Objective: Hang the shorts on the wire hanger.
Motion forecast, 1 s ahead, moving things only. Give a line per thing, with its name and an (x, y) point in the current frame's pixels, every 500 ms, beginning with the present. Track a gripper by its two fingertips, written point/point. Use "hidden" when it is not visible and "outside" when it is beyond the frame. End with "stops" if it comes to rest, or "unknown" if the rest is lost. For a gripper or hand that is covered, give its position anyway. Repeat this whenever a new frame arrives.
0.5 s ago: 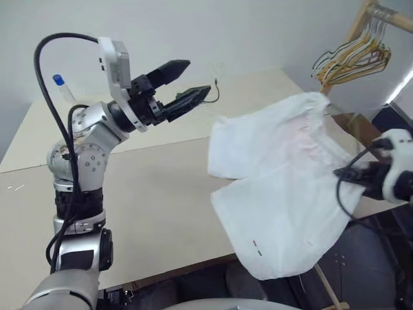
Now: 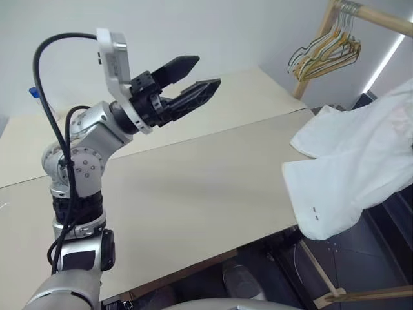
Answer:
white shorts: (363, 158) (381, 170) (390, 177)
left gripper: (200, 58)/(221, 80) (194, 65)/(216, 87) (192, 65)/(214, 89)

